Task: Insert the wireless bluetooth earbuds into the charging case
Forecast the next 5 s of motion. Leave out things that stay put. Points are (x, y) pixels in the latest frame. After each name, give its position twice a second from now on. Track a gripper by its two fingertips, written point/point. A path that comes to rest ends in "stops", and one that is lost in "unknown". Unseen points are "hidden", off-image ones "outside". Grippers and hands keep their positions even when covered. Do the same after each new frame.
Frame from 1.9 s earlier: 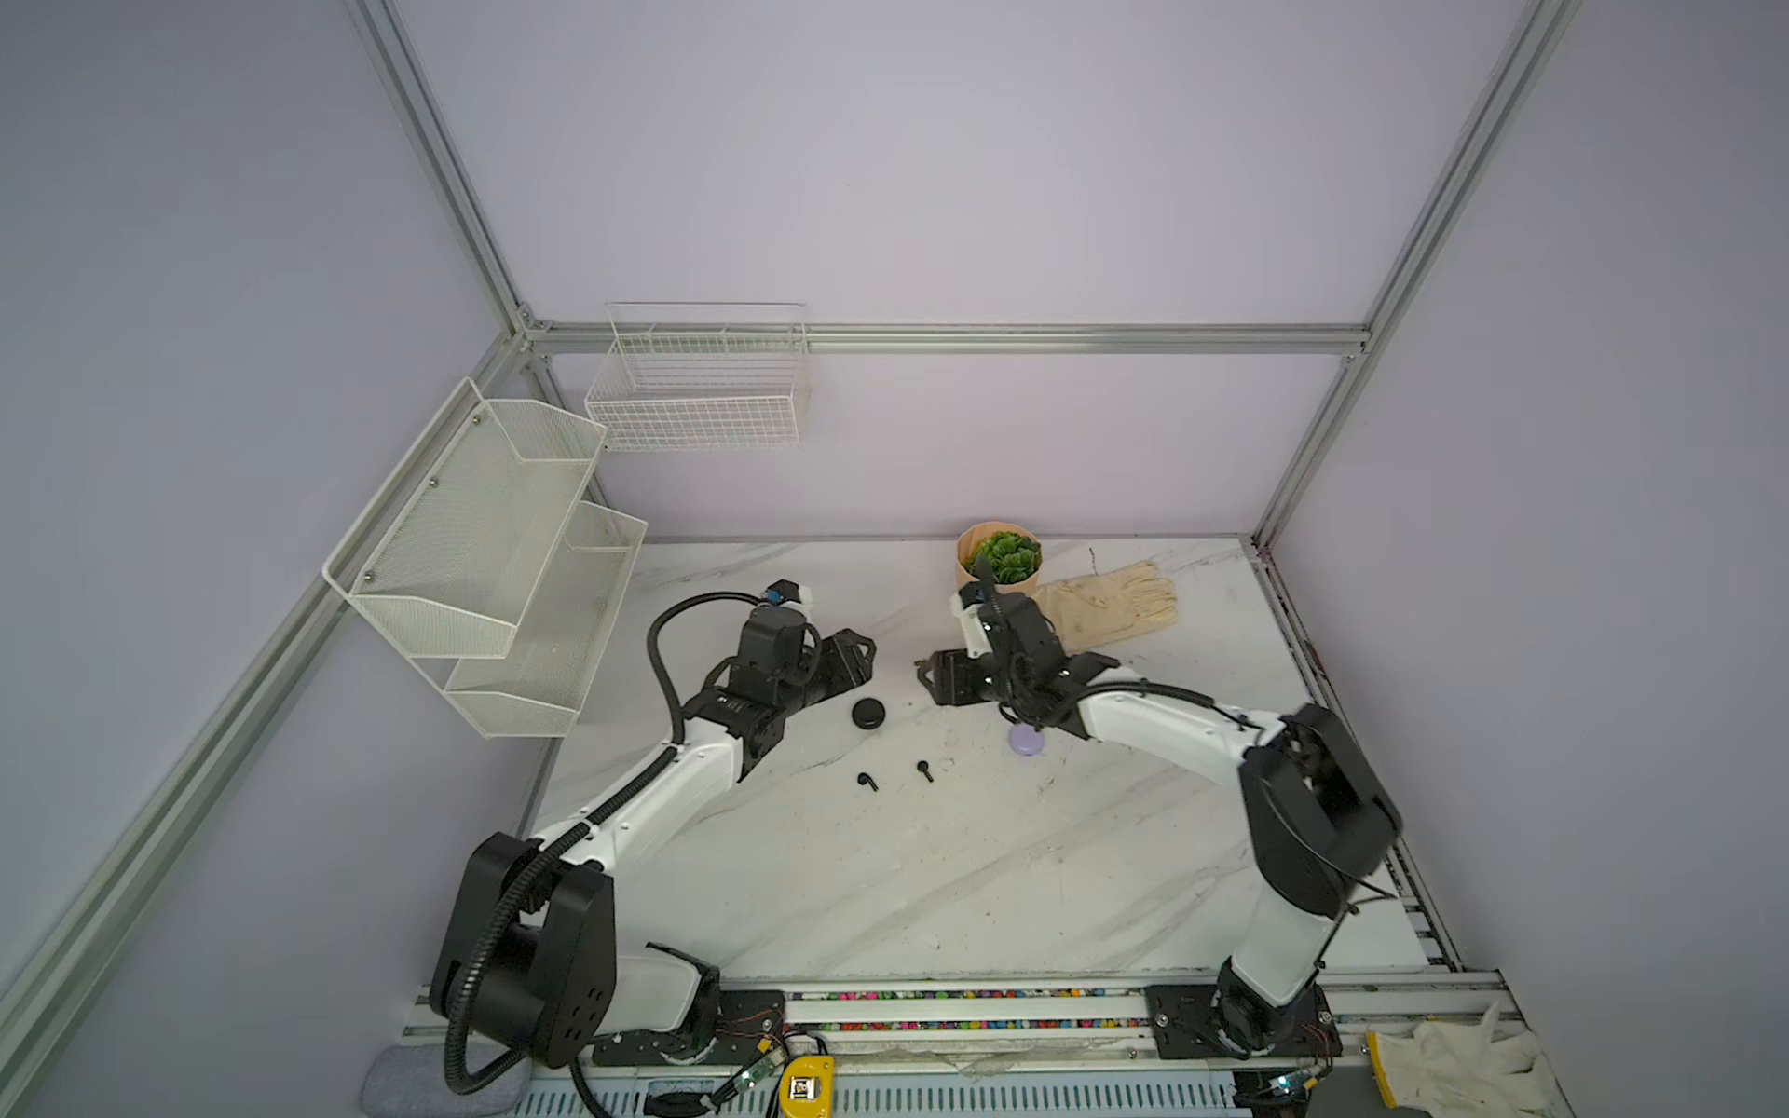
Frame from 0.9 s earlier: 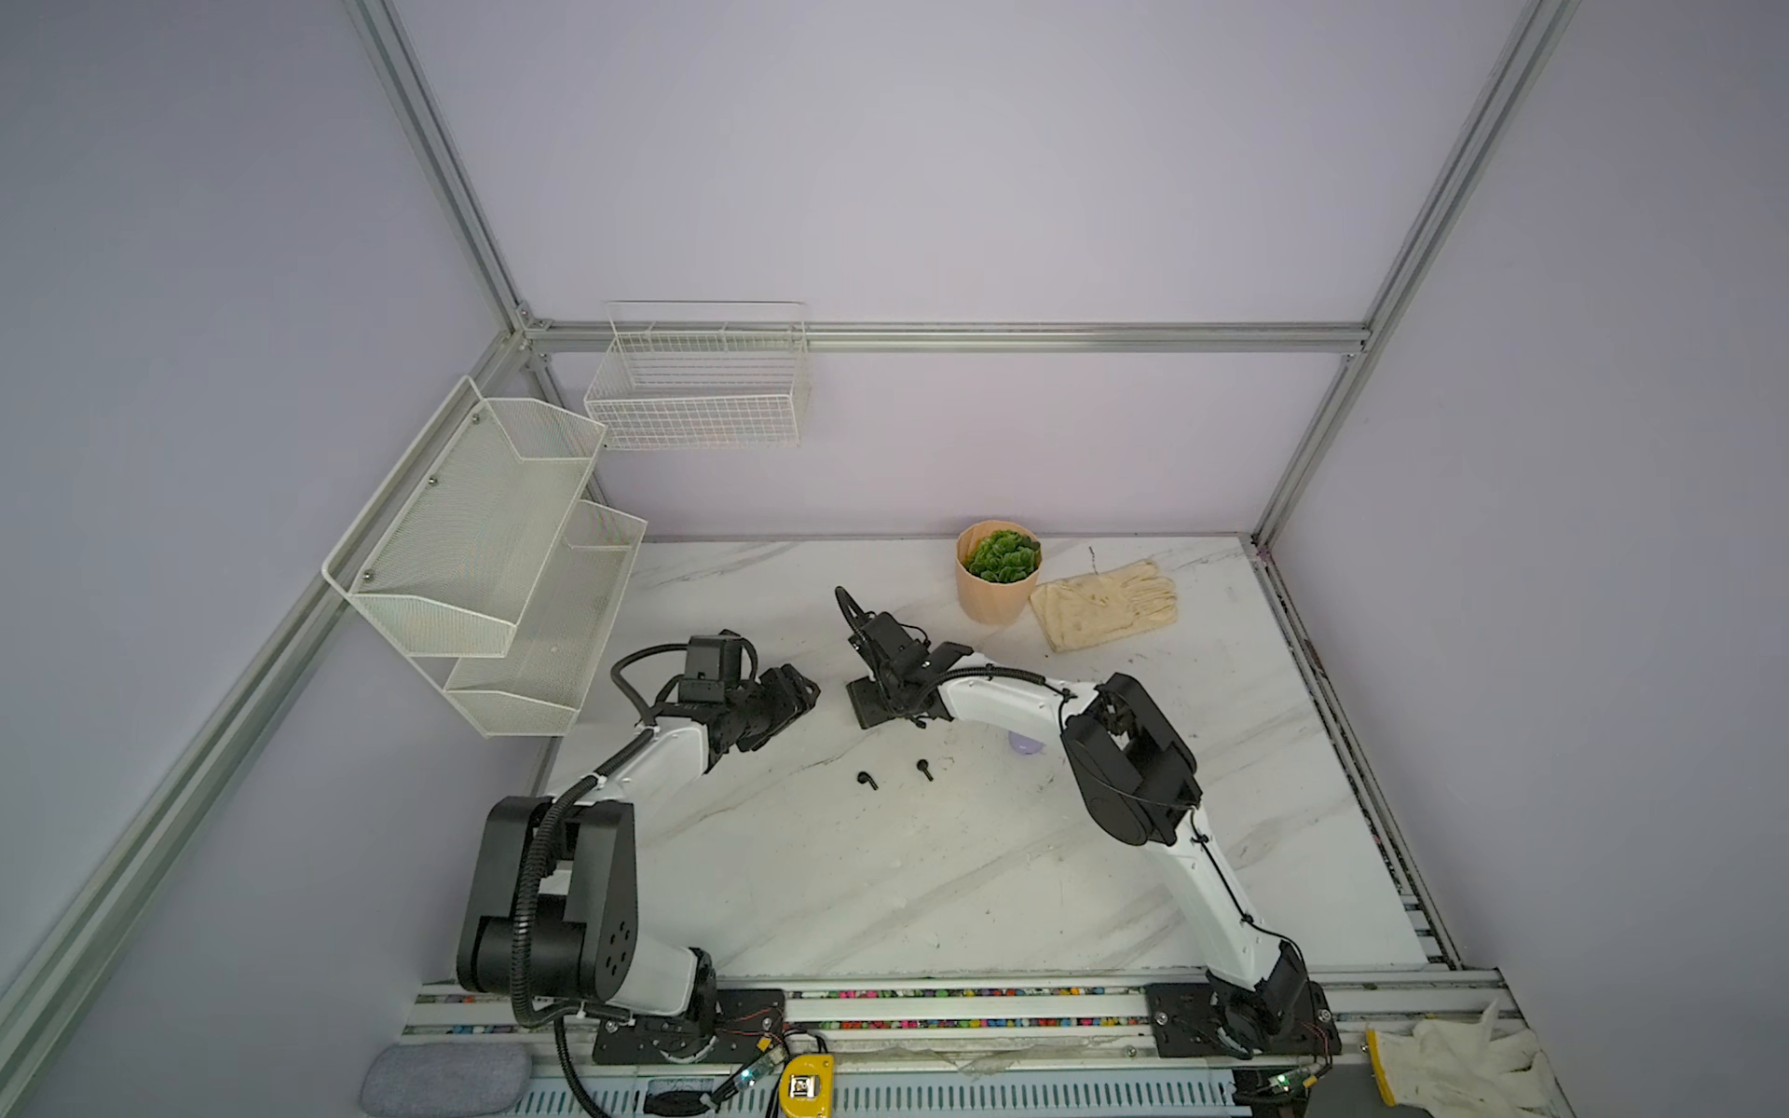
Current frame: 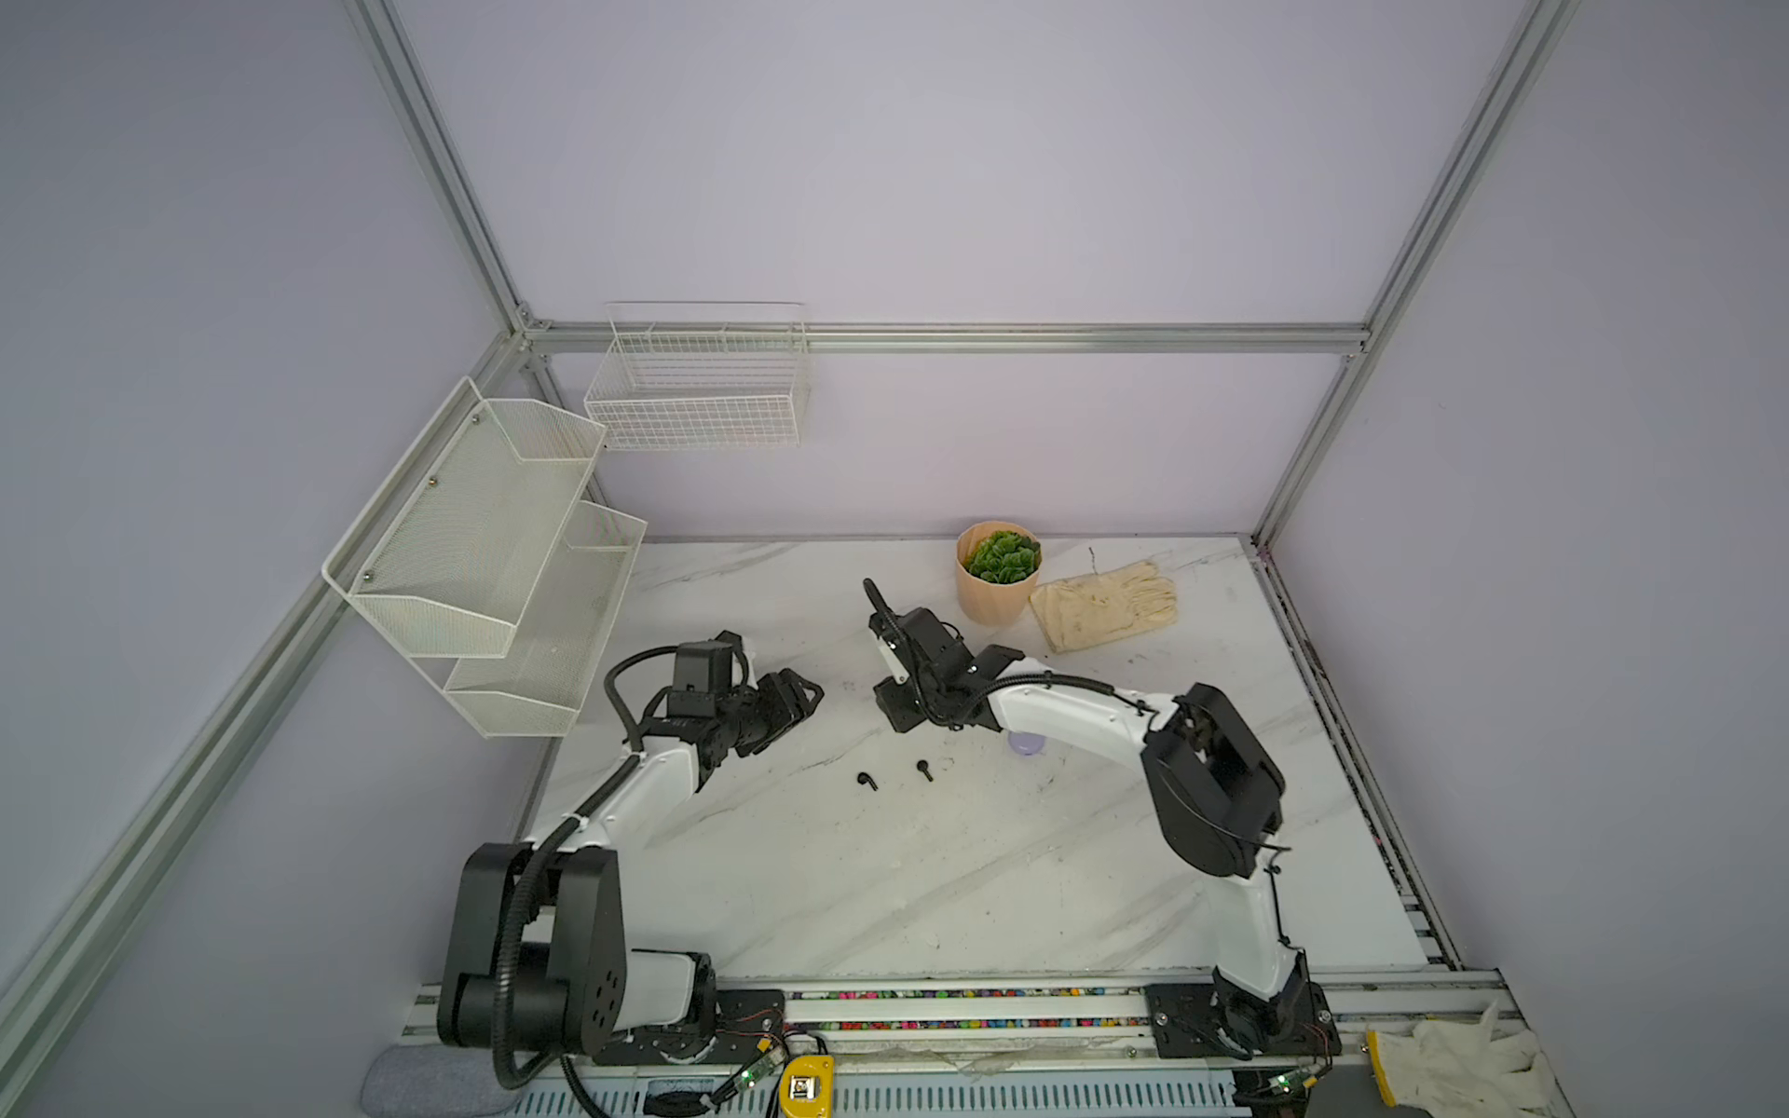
robot's left gripper: (790, 714)/(821, 692) (811, 752)/(841, 732) (814, 750)/(844, 730) (824, 757)/(854, 737) (844, 781)/(875, 763) (847, 799)/(879, 780) (855, 808)/(886, 790) (845, 809)/(879, 789) stops
robot's right gripper: (878, 703)/(905, 686) (903, 901)/(928, 872) (913, 903)/(942, 871) (922, 909)/(969, 878) (943, 869)/(983, 865) (928, 917)/(966, 894) (962, 886)/(998, 869) (932, 846)/(984, 843) (905, 862)/(964, 866) (923, 870)/(972, 871) (938, 876)/(987, 876)

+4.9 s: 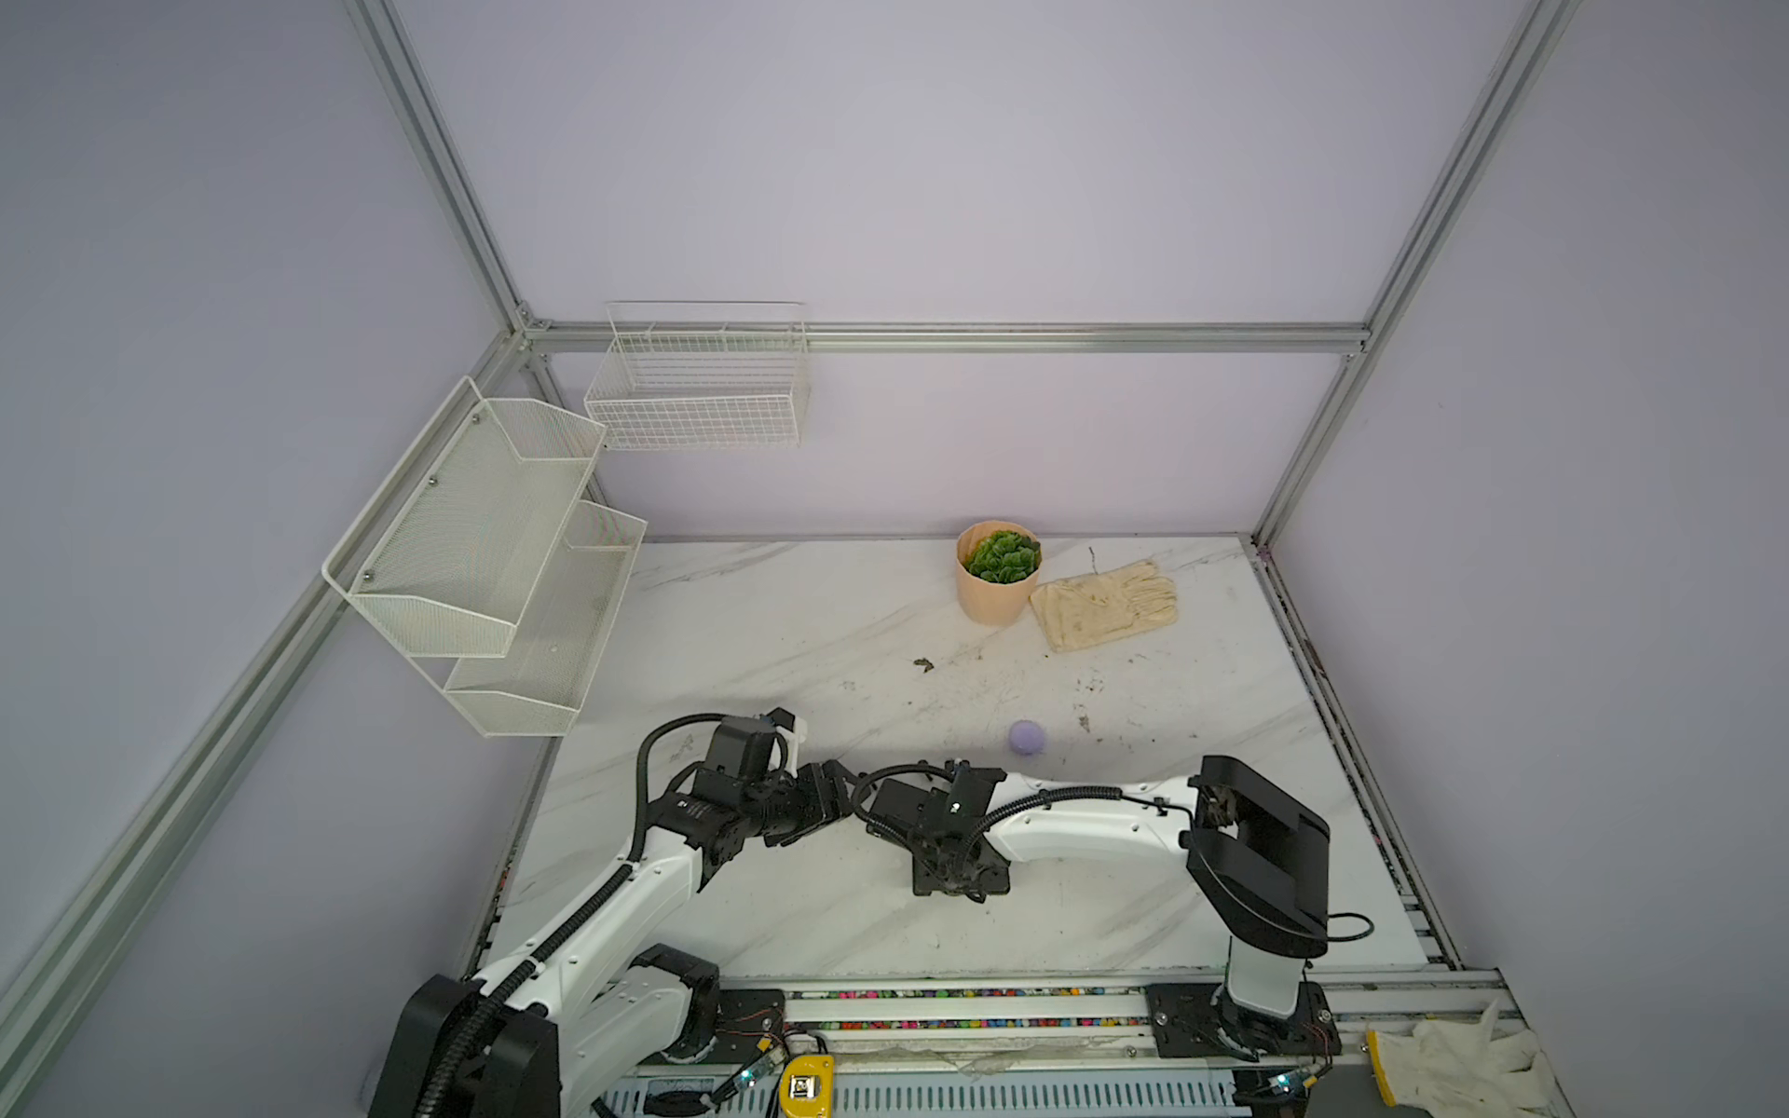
robot's left gripper: (830, 809)/(868, 791) (832, 807)/(869, 790) (833, 806)/(870, 789) (834, 806)/(870, 789) (850, 800)/(878, 785) (855, 783)/(872, 773) (882, 797)/(899, 793) (901, 774)/(914, 778) (912, 778)/(924, 781) stops
robot's right gripper: (932, 874)/(982, 874) (952, 882)/(997, 882) (955, 871)/(998, 869) (954, 869)/(992, 865) (925, 809)/(956, 787) (920, 796)/(940, 761) (916, 798)/(931, 758) stops

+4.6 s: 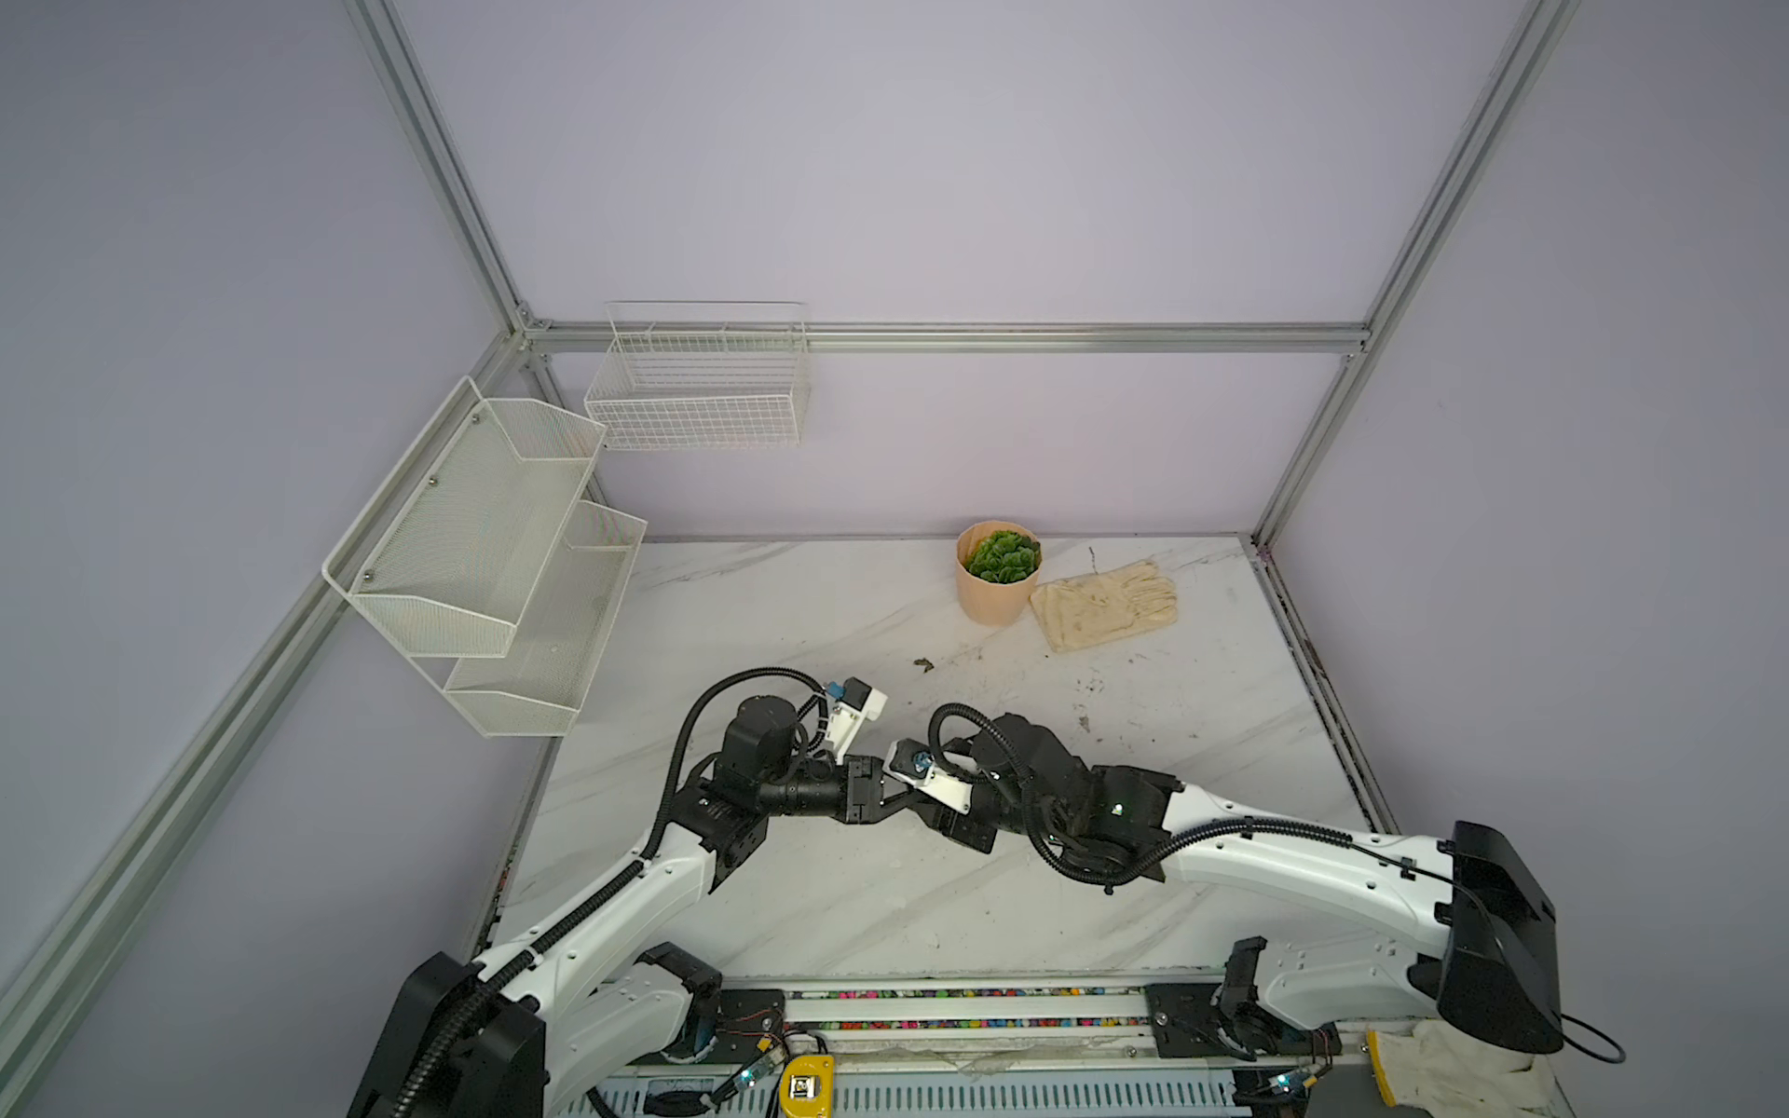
robot's left gripper: (921, 787)/(930, 789) (923, 781)/(928, 782) (928, 768)/(933, 770) (912, 750)/(919, 752) (920, 712)/(926, 720) (923, 726)/(928, 737) (928, 736)/(932, 747) stops
robot's right gripper: (910, 805)/(923, 764) (910, 801)/(925, 755) (916, 769)/(949, 703) (945, 729)/(997, 678) (943, 732)/(988, 687) (942, 745)/(975, 699) (944, 738)/(969, 683) (940, 743)/(960, 683) (940, 741)/(960, 681) (946, 720)/(970, 662) (956, 733)/(979, 666)

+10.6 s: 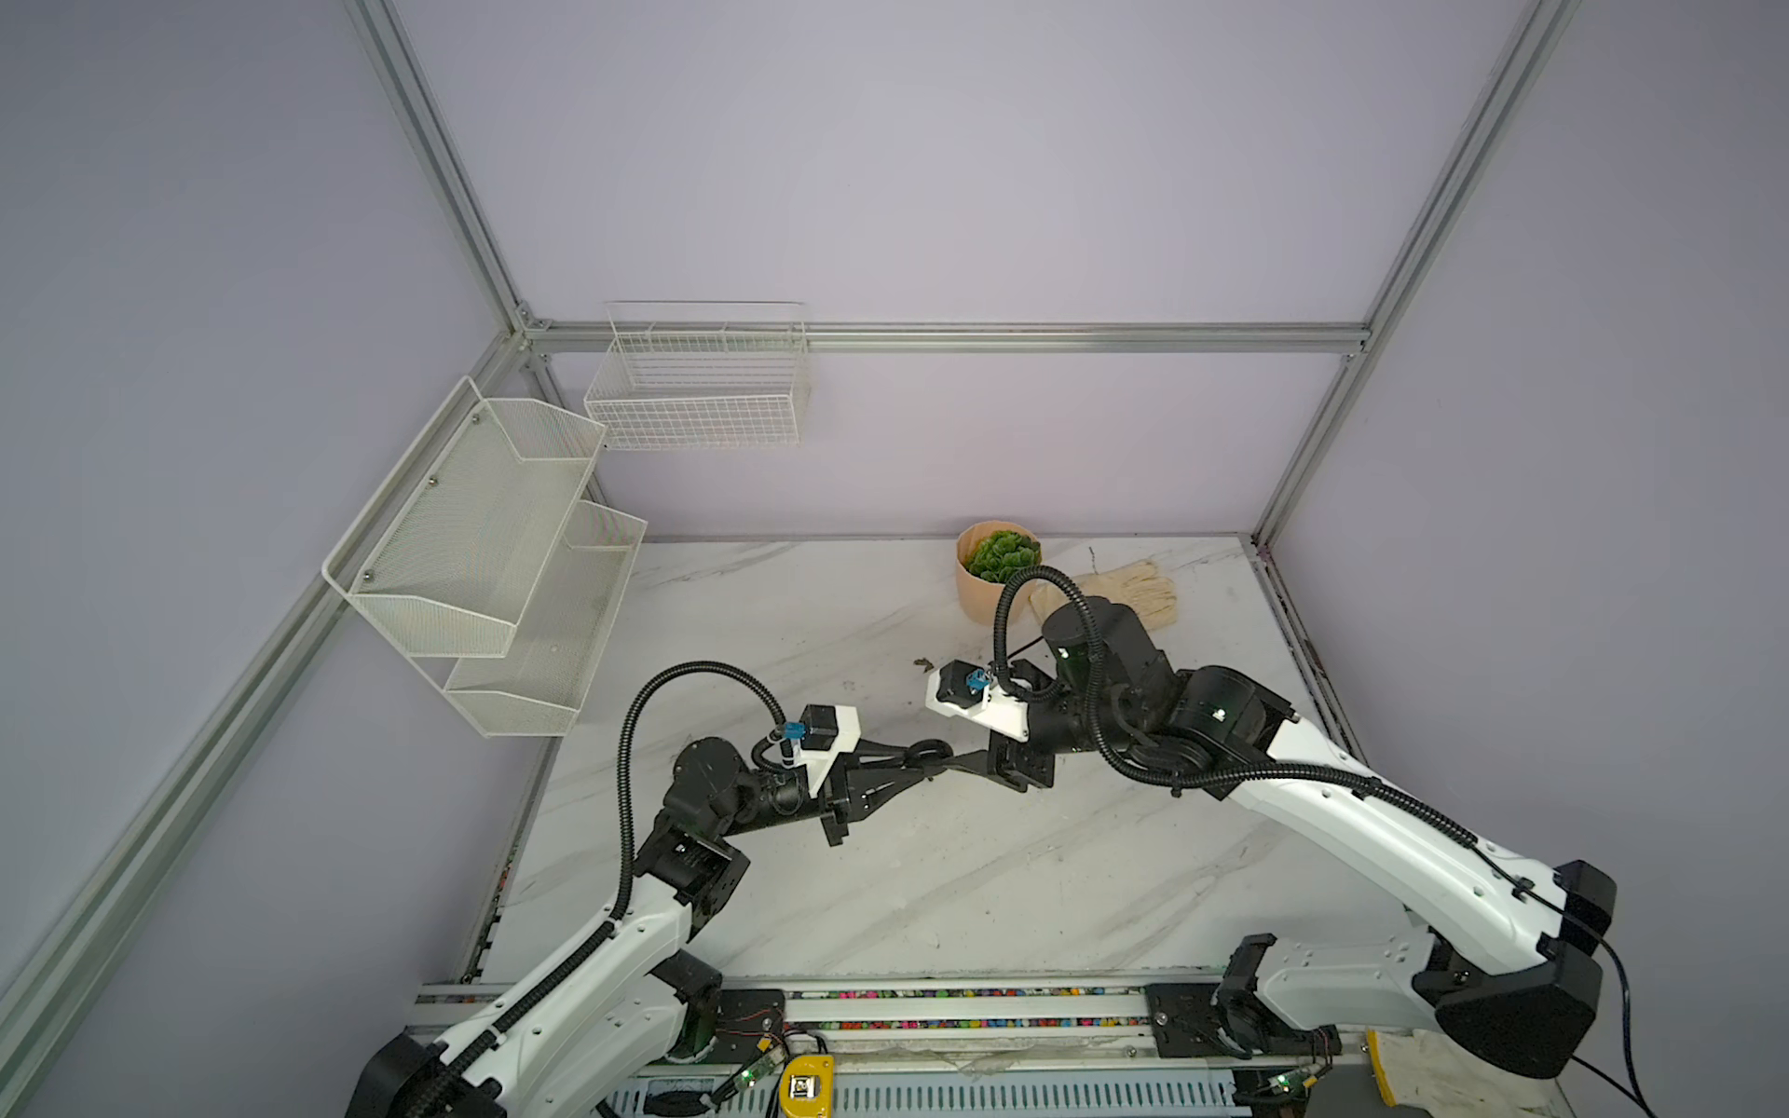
black round charging case: (928, 755) (928, 752) (928, 749) (928, 745) (921, 736) (895, 729) (882, 741) stops
robot's left gripper: (918, 756)/(921, 770) (917, 755)/(921, 768) (917, 753)/(920, 766) (917, 755)/(920, 768) (914, 749)/(917, 762) (880, 735)/(885, 748) (873, 750)/(877, 764) stops
robot's right gripper: (945, 764)/(951, 706) (928, 772)/(933, 714) (929, 756)/(937, 698) (933, 738)/(942, 681) (960, 671)/(979, 635) (932, 695)/(950, 682) (858, 746)/(873, 732) (848, 776)/(864, 758) stops

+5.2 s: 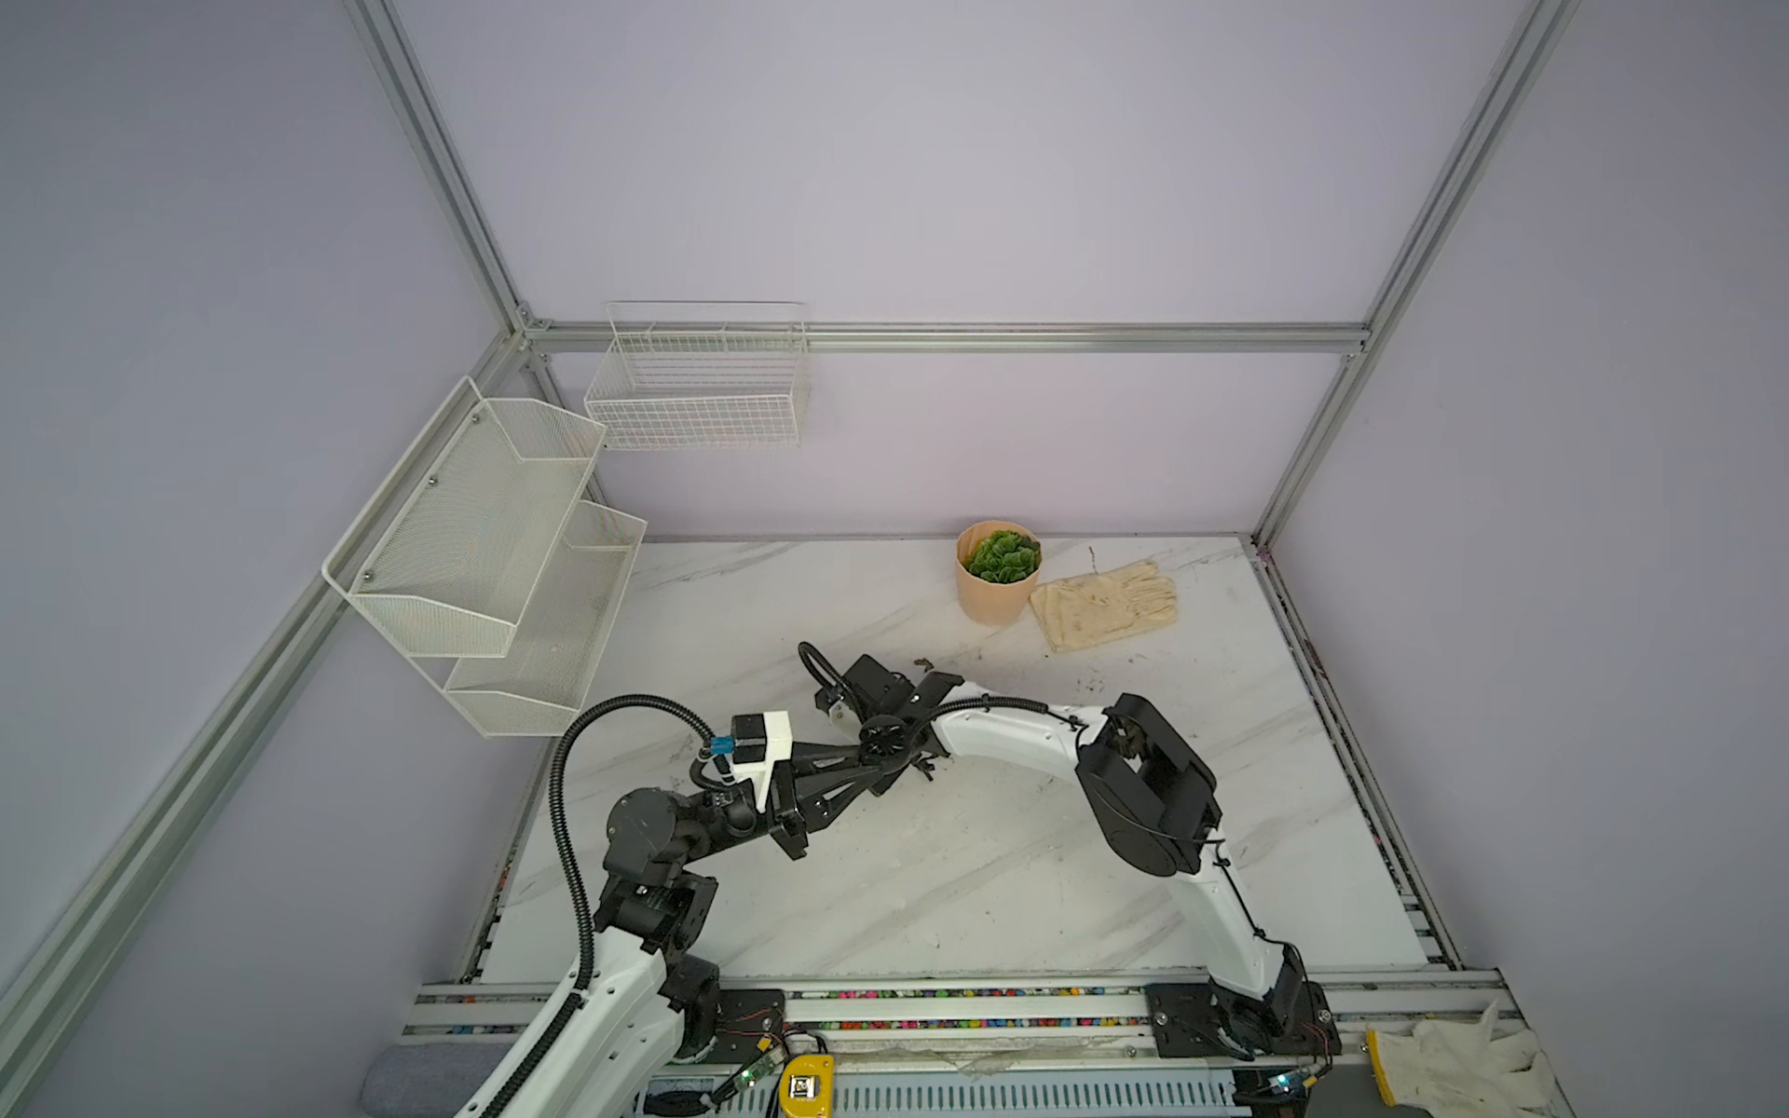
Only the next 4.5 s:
robot's right gripper: (857, 778)/(867, 767) (866, 763)/(877, 752) (859, 741)/(894, 736) (857, 757)/(893, 755) (849, 769)/(882, 762) (861, 773)/(890, 765) stops

